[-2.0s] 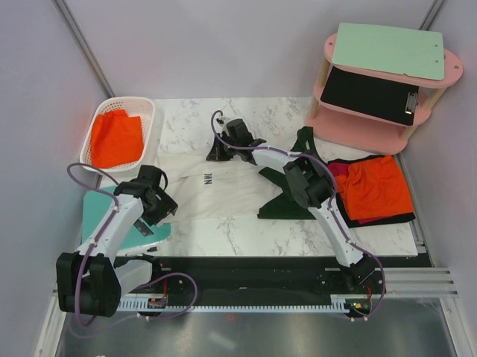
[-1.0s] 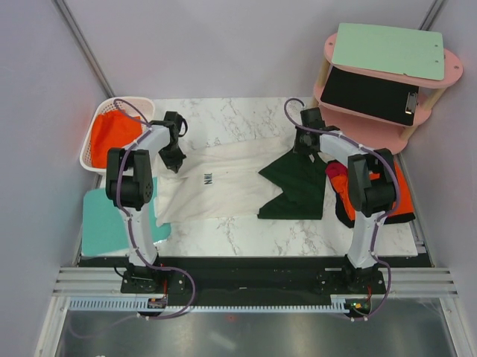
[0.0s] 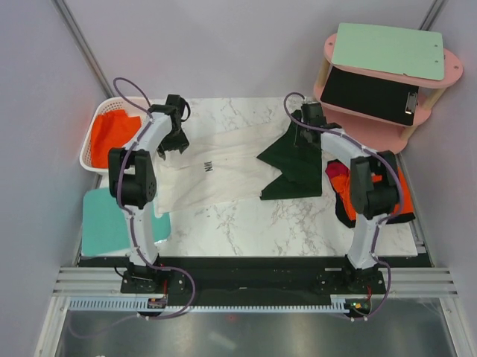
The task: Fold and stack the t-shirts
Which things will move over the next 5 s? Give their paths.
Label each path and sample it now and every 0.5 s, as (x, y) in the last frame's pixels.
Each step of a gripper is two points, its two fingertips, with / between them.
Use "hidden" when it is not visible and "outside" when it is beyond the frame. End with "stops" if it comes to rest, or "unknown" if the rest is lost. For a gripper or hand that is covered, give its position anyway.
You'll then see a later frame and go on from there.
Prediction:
white and dark green t-shirt: (241, 167) (241, 167) (241, 167) (241, 167) (237, 165) (233, 164) stops
robot's left gripper: (166, 158)/(181, 152) (238, 162)/(258, 164) (253, 175)/(272, 178) (250, 180)/(269, 182) (263, 179)/(280, 182) (251, 179)/(270, 181) (243, 165)/(264, 167) (243, 175)/(262, 177) stops
robot's right gripper: (297, 143)/(300, 144) (315, 161)/(337, 169) (314, 190)/(331, 200) (312, 191)/(312, 191) (306, 167)/(306, 167) (277, 150)/(277, 150) (271, 141)/(271, 141) (272, 133)/(278, 137) (290, 145)/(298, 151) (288, 158)/(294, 162) (288, 161)/(289, 161)

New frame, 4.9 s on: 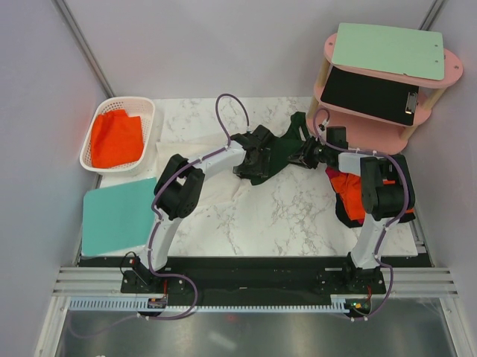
white and dark green t-shirt: (231, 162) (231, 162) (236, 165) (243, 169) (244, 170) (244, 170) (244, 170) (244, 170) (244, 169) (244, 166) (243, 160)
robot's left gripper: (243, 175)/(261, 177) (242, 175)/(261, 177) (224, 158)/(249, 159) (180, 189)/(205, 185) (157, 212)/(181, 203) (149, 229)/(170, 214) (153, 219)/(171, 203) (160, 214)/(166, 209) (163, 207)/(163, 207) (161, 185)/(161, 185) (165, 177)/(165, 177)
robot's right gripper: (288, 159)/(291, 161) (290, 156)/(290, 156) (300, 168)/(300, 168) (313, 212)/(313, 212) (318, 227)/(318, 227) (314, 217)/(314, 217) (312, 214)/(312, 214) (311, 216)/(311, 216) (310, 214)/(310, 214) (307, 188)/(307, 188) (304, 139)/(304, 139)

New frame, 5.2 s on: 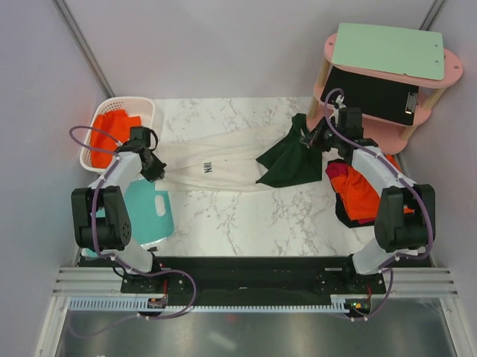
robot's left gripper: (161, 177)/(161, 177) (157, 168)/(157, 168) (158, 170)/(162, 166) (159, 158)/(169, 150) (167, 169)/(178, 162) (167, 170)/(178, 163) (168, 172)/(179, 165) (167, 173)/(179, 166) (167, 174)/(178, 167) (182, 161)/(182, 161) (182, 153)/(182, 153)
robot's right gripper: (302, 140)/(302, 140) (302, 121)/(302, 121) (298, 120)/(298, 120) (284, 126)/(303, 131) (284, 146)/(292, 150) (282, 155)/(289, 160) (276, 154)/(276, 154) (270, 119)/(270, 119) (260, 117)/(269, 119) (278, 118)/(282, 119) (284, 151)/(284, 151)

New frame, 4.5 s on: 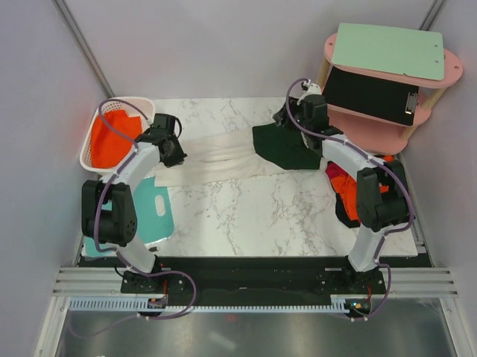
white and dark green t-shirt: (241, 153) (238, 152) (236, 150) (230, 155) (233, 156) (235, 157) (235, 157) (235, 157) (238, 164) (246, 179) (248, 180)
robot's left gripper: (181, 162)/(181, 162) (182, 153)/(182, 153) (179, 166)/(179, 166) (187, 183)/(187, 183) (203, 211)/(203, 211) (191, 179)/(191, 179) (168, 174)/(168, 174) (170, 181)/(170, 181) (170, 181)/(170, 181) (171, 181)/(171, 181) (180, 188)/(180, 188)
robot's right gripper: (274, 117)/(284, 118) (284, 149)/(284, 149) (283, 148)/(283, 148) (278, 136)/(278, 136) (269, 125)/(269, 125) (266, 113)/(266, 113) (219, 177)/(219, 177) (205, 196)/(205, 196) (200, 205)/(200, 205) (232, 232)/(232, 232) (251, 229)/(251, 229)

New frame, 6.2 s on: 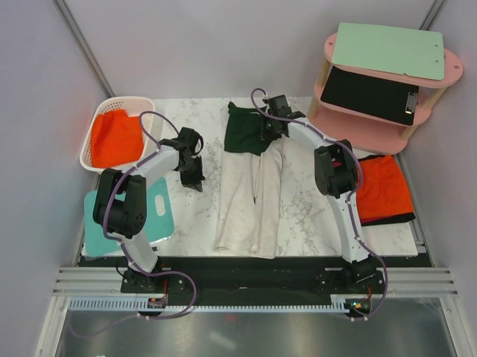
white and dark green t-shirt: (250, 179) (250, 173) (250, 173) (250, 173) (250, 173) (250, 173) (250, 173) (250, 173) (250, 173) (250, 173) (250, 169)
robot's left gripper: (201, 190)/(201, 190) (202, 186)/(202, 186) (217, 187)/(234, 187) (252, 213)/(268, 217) (256, 230)/(268, 234) (258, 232)/(258, 232) (249, 232)/(249, 232) (229, 225)/(253, 231) (205, 237)/(226, 237) (215, 237)/(227, 237) (226, 238)/(226, 238)
robot's right gripper: (261, 140)/(261, 140) (258, 135)/(258, 135) (268, 124)/(287, 123) (275, 137)/(297, 137) (282, 139)/(304, 140) (286, 141)/(308, 142) (282, 159)/(302, 160) (282, 194)/(301, 196) (276, 238)/(290, 240) (266, 236)/(276, 238) (267, 246)/(267, 246)

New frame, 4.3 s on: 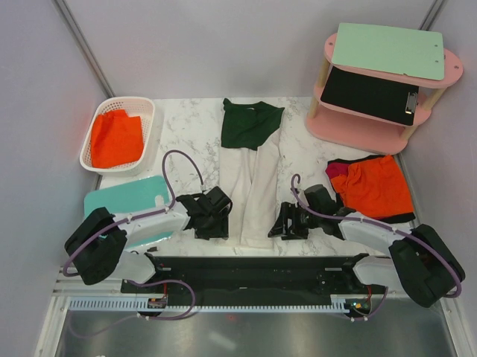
white and dark green t-shirt: (250, 173) (250, 171) (250, 165) (250, 157) (250, 151) (250, 148) (250, 148) (250, 148) (250, 148) (250, 149) (249, 154)
robot's left gripper: (210, 237)/(227, 237) (224, 237)/(226, 237) (229, 230)/(229, 230) (232, 188)/(232, 188) (234, 173)/(234, 173) (224, 160)/(244, 156) (214, 162)/(237, 158) (221, 188)/(221, 188) (213, 189)/(229, 186) (217, 188)/(227, 186) (220, 195)/(220, 195)
robot's right gripper: (268, 236)/(281, 238) (264, 241)/(269, 243) (267, 231)/(267, 231) (265, 203)/(265, 203) (269, 178)/(269, 178) (266, 159)/(269, 159) (265, 140)/(288, 141) (273, 180)/(273, 180) (269, 185)/(282, 188) (265, 188)/(276, 191) (270, 198)/(270, 198)

